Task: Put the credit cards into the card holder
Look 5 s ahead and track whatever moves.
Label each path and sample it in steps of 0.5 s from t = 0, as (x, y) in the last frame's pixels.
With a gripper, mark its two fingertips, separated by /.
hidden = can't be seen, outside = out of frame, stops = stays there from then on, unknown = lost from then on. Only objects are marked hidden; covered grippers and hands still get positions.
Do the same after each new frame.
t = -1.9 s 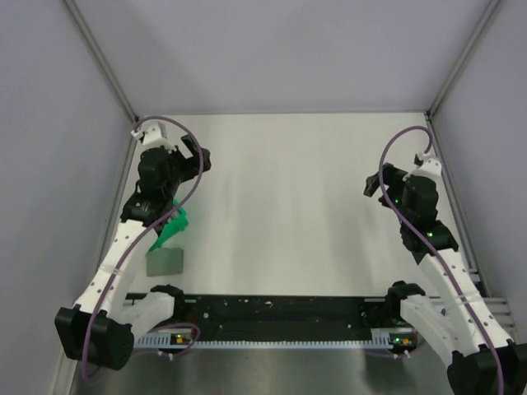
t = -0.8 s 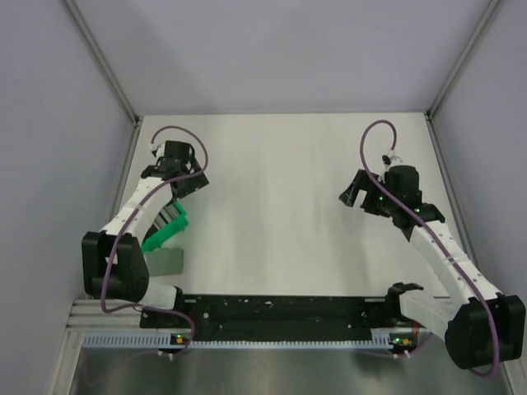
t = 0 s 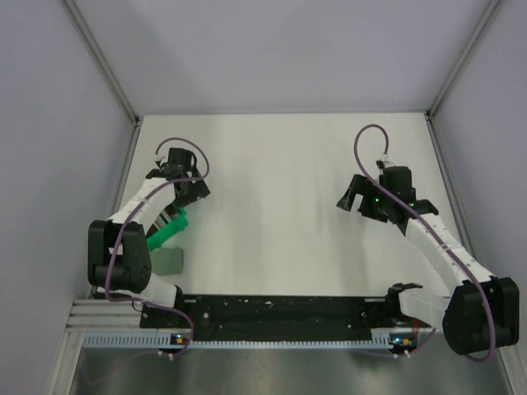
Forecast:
green plastic bin of cards: (158, 225) (200, 212) (241, 199) (264, 191) (268, 188) stops
grey-green card holder: (165, 262) (165, 262) (165, 262) (165, 262) (165, 262) (165, 262) (176, 257) (197, 249) (217, 242) (250, 243) (252, 243)
light grey credit card: (160, 221) (201, 209) (243, 196) (265, 190) stops
robot's left gripper: (178, 210)/(201, 197) (207, 206)/(228, 193) (262, 189)/(282, 177) (291, 180)/(313, 169) (192, 192)/(217, 176) (161, 269)/(178, 246) (170, 267)/(185, 246) (183, 260)/(197, 247) (218, 250)/(234, 244) (244, 247)/(269, 243) (213, 256)/(233, 246)
robot's right gripper: (338, 205)/(362, 212) (338, 208)/(363, 215) (346, 212)/(373, 219) (350, 212)/(377, 220) (339, 212)/(364, 220) (336, 211)/(359, 218) (335, 211)/(359, 218) (335, 213)/(358, 220) (334, 212)/(357, 221) (306, 197)/(330, 207) (276, 226)/(291, 229)

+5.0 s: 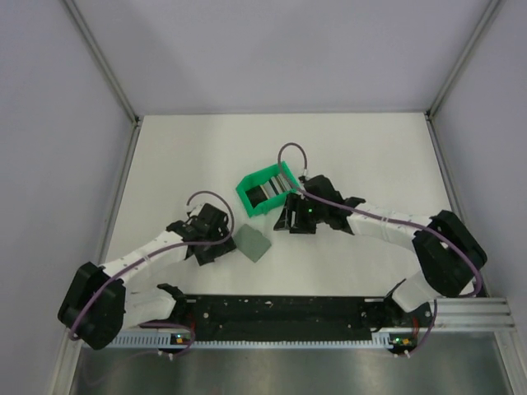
grey-green card holder: (252, 243) (252, 243) (253, 243) (254, 244) (267, 235) (291, 250) hidden hidden (285, 252) stops
robot's left gripper: (214, 259)/(233, 249) (233, 250)/(240, 247) (239, 249)/(242, 247) (241, 248)/(243, 247) (235, 248)/(247, 242) (223, 241)/(240, 233) (203, 246)/(219, 235) (200, 246)/(216, 234) (198, 247)/(214, 234) (229, 236)/(245, 229) (257, 237)/(273, 236)
robot's right gripper: (275, 228)/(289, 231) (265, 235)/(273, 237) (263, 239)/(266, 239) (264, 242)/(265, 242) (274, 232)/(274, 232) (296, 250)/(296, 250) (275, 256)/(276, 256) (289, 246)/(289, 246) (274, 267)/(281, 260) (298, 265)/(312, 265) (293, 254)/(306, 258)

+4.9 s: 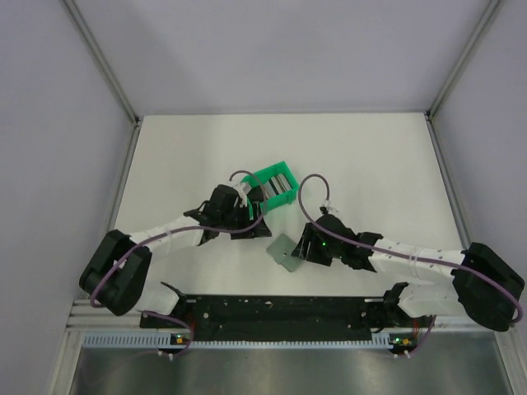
grey-green card holder: (285, 252) (283, 252) (282, 254) (280, 256) (278, 258) stops
robot's left gripper: (254, 236)/(270, 234) (266, 242)/(281, 243) (263, 262)/(276, 262) (248, 252)/(267, 251) (246, 255)/(264, 254) (250, 256)/(268, 258) (259, 254)/(275, 258) (262, 256)/(275, 259) (265, 256)/(269, 257) stops
robot's right gripper: (293, 254)/(306, 257) (290, 252)/(303, 255) (284, 244)/(297, 244) (294, 240)/(307, 240) (276, 241)/(286, 241) (285, 231)/(296, 229) (285, 253)/(291, 252) (282, 259)/(288, 258) (280, 261)/(285, 260) (282, 262)/(285, 261) (279, 263)/(279, 263)

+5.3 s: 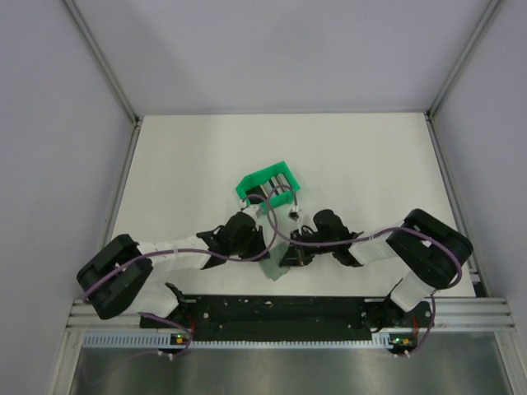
green plastic bin of cards: (268, 188) (268, 188) (268, 188) (268, 188) (268, 188) (268, 188) (268, 188) (268, 188) (271, 188) (282, 194) (297, 204)
grey-green card holder: (276, 261) (277, 261) (274, 260) (270, 257) (269, 257) (268, 255) stops
light grey credit card: (268, 189) (268, 189) (268, 189) (268, 189) (268, 189) (268, 189) (268, 189) (268, 189) (272, 189) (283, 195) (298, 205)
robot's left gripper: (267, 255)/(268, 255) (268, 252)/(269, 252) (261, 252)/(262, 252) (248, 252)/(259, 251) (244, 249)/(256, 249) (253, 254)/(253, 254) (243, 248)/(251, 247) (220, 233)/(246, 227) stops
robot's right gripper: (278, 265)/(278, 265) (277, 276)/(277, 276) (288, 294)/(290, 291) (289, 277)/(295, 275) (278, 249)/(291, 252) (270, 245)/(283, 249) (279, 206)/(296, 208) (287, 173)/(307, 173) (290, 180)/(305, 179) (305, 190)/(307, 190) (331, 205)/(333, 204)

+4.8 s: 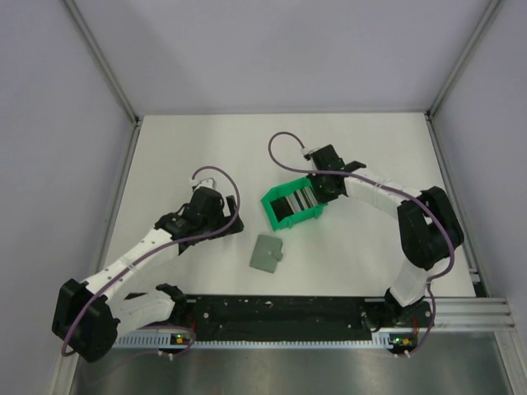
green plastic bin of cards: (293, 203) (304, 206) (314, 209) (316, 210) (316, 210) (317, 210) (318, 212) stops
light grey credit card: (294, 203) (304, 207) (314, 210) (316, 211) (316, 211) (316, 211) hidden hidden (326, 213) (323, 214) (322, 214)
robot's left gripper: (215, 232)/(241, 225) (219, 231)/(245, 225) (222, 231)/(248, 225) (237, 227)/(261, 222) (271, 217)/(279, 214) (284, 221)/(285, 221) (289, 222)/(289, 222) stops
robot's right gripper: (320, 200)/(321, 200) (338, 203)/(340, 202) (342, 202)/(353, 197) (316, 197)/(327, 195) (308, 207)/(318, 206) (307, 212)/(318, 211) (305, 217)/(314, 216) (301, 215)/(309, 216) (291, 218)/(299, 218) (291, 210)/(303, 210) (289, 208)/(302, 208)

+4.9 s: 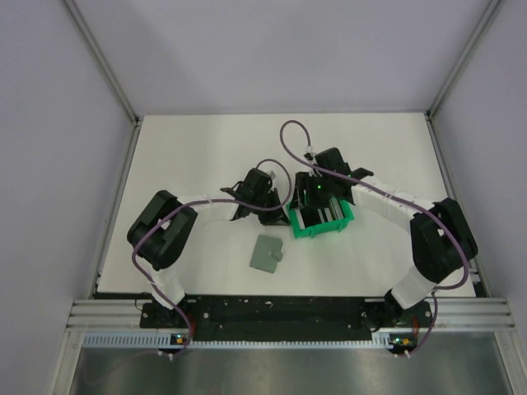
robot's right gripper: (290, 208)/(303, 208) (289, 213)/(302, 214) (289, 214)/(300, 215) (291, 214)/(299, 214) (291, 213)/(299, 213) (293, 211)/(299, 212) (299, 210)/(301, 211) (304, 213)/(307, 213) (306, 220)/(310, 220) (310, 213)/(310, 213) (314, 203)/(314, 203)

